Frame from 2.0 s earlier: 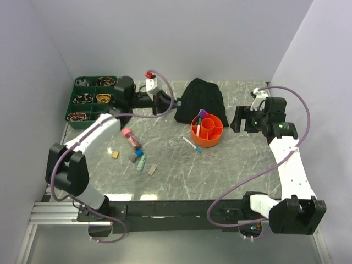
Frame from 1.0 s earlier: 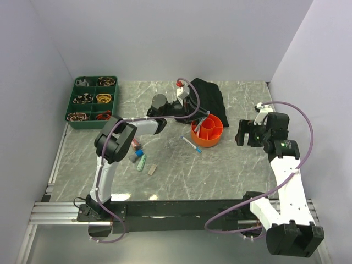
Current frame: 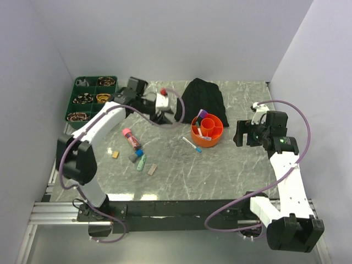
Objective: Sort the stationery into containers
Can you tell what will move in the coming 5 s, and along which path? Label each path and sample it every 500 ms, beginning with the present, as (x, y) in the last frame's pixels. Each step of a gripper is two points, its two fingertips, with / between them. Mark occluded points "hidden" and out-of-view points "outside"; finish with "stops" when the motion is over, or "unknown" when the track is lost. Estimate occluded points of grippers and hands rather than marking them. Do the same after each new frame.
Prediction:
white marker with blue cap: (191, 144) (192, 145) (193, 146) (195, 147) (195, 147) (196, 147) (186, 151) (171, 150) (168, 150) stops
robot's left gripper: (173, 114)/(172, 123) (175, 136)/(173, 143) (184, 130)/(182, 136) (185, 135)/(183, 140) (183, 137)/(181, 143) (188, 139)/(187, 143) (179, 147)/(178, 148) (160, 143)/(160, 148) (174, 146)/(173, 153) (179, 148)/(178, 153) (179, 149)/(179, 149)

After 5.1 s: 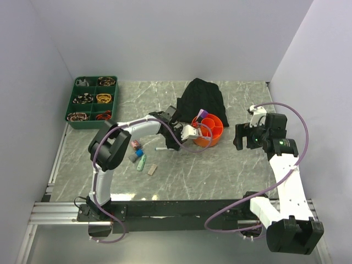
white marker with blue cap: (167, 149) (189, 123) (202, 121) (203, 123) (201, 126) stops
grey and blue stamp: (136, 155) (136, 155) (136, 155) (136, 155) (136, 155) (136, 155) (136, 155) (136, 155) (137, 156) (138, 156) (141, 147)
robot's left gripper: (178, 149)/(178, 149) (196, 120)/(196, 121) (210, 115)/(210, 116) (209, 117)/(209, 117) (202, 117)/(201, 122) (168, 99)/(168, 107) (133, 134)/(138, 141) (130, 147)/(134, 152) (134, 149)/(138, 154) (134, 154)/(138, 159) (138, 151)/(139, 152)
robot's right gripper: (234, 142)/(252, 138) (234, 141)/(252, 138) (236, 139)/(254, 136) (237, 139)/(255, 137) (238, 139)/(256, 137) (230, 131)/(247, 125) (202, 125)/(217, 116) (198, 122)/(213, 114) (201, 127)/(216, 118) (202, 128)/(217, 118) (206, 128)/(221, 119)

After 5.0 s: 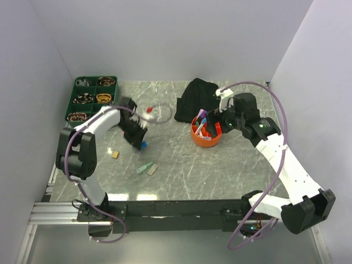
white marker with blue cap: (201, 127) (201, 127) (201, 127) (201, 127) (201, 127) (202, 129) (203, 133) (204, 135) (204, 135) (204, 135) hidden
grey and blue stamp: (141, 147) (165, 123) (205, 112) (220, 112) (220, 114) (218, 118) (217, 123) hidden hidden hidden hidden
robot's left gripper: (139, 148)/(141, 149) (164, 118)/(165, 120) (216, 104)/(216, 106) (220, 114)/(220, 116) (220, 115)/(221, 117) (219, 113)/(219, 120) (205, 84)/(206, 95) (153, 121)/(158, 129) (149, 121)/(154, 128) (147, 124)/(153, 131) (147, 127)/(152, 134)
robot's right gripper: (206, 128)/(222, 119) (223, 123)/(241, 119) (234, 126)/(253, 125) (238, 128)/(256, 127) (238, 130)/(256, 130) (237, 131)/(256, 131) (226, 124)/(243, 121) (226, 137)/(226, 137) (219, 142)/(219, 142) (213, 136)/(213, 136) (205, 132)/(205, 132)

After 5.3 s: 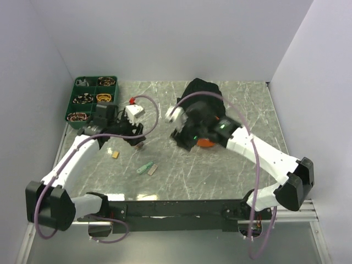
beige rectangular eraser: (152, 169) hidden hidden hidden hidden (212, 137) (213, 137) (215, 137) hidden (215, 137) hidden
robot's left gripper: (136, 128)/(145, 138) (91, 128)/(109, 130) (87, 127)/(106, 128) (89, 127)/(107, 128) (90, 122)/(109, 125) (95, 108)/(113, 110) (101, 101)/(119, 104) (102, 101)/(119, 104) (86, 110)/(104, 111) (85, 115)/(104, 117) (84, 117)/(104, 120)
robot's right gripper: (178, 145)/(183, 134) (160, 171)/(157, 160) (151, 176)/(146, 169) (148, 173)/(148, 173) (154, 152)/(154, 152) (198, 130)/(198, 130) (211, 130)/(211, 130) (210, 130)/(212, 127) (173, 149)/(172, 132) (147, 166)/(143, 153) (145, 170)/(140, 159)

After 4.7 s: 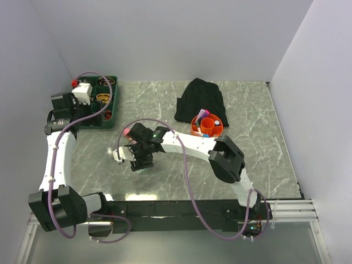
light green highlighter: (145, 168) (145, 168) hidden hidden hidden hidden hidden hidden (215, 131) (218, 133) (218, 133)
robot's left gripper: (84, 115)/(103, 117) (85, 119)/(104, 121) (85, 119)/(104, 121) (86, 115)/(105, 117) (105, 99)/(121, 104) (112, 96)/(127, 102) (112, 99)/(128, 105) (112, 100)/(128, 105) (112, 99)/(128, 105) (109, 114)/(124, 121) (106, 147)/(121, 152)
robot's right gripper: (142, 168)/(137, 156) (144, 171)/(139, 159) (144, 174)/(140, 167) (153, 170)/(151, 166) (200, 142)/(198, 137) (227, 134)/(226, 129) (226, 131)/(225, 127) (223, 129)/(222, 124) (222, 130)/(220, 121) (217, 113)/(218, 103) (207, 107)/(217, 96)

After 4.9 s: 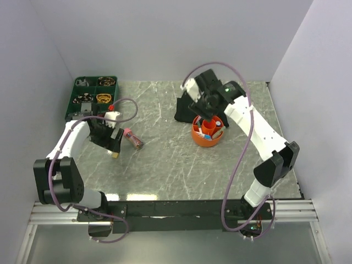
small yellow eraser: (115, 155) (115, 155) (114, 156) hidden (212, 120) hidden hidden hidden hidden hidden hidden
robot's left gripper: (105, 145)/(119, 151) (109, 151)/(120, 153) (114, 156)/(115, 156) (139, 113)/(140, 114) (202, 119)/(202, 120) (218, 127)/(218, 128) (217, 128)/(218, 132) (215, 119)/(218, 131) (143, 100)/(149, 116) (123, 120)/(140, 123) (86, 93)/(106, 89)
robot's right gripper: (207, 117)/(215, 106) (210, 95)/(223, 85) (212, 95)/(225, 86) (224, 92)/(237, 85) (255, 90)/(272, 88) (260, 111)/(277, 109) (260, 109)/(277, 107) (258, 109)/(274, 107) (248, 110)/(263, 108) (239, 110)/(256, 108) (175, 104)/(188, 96)

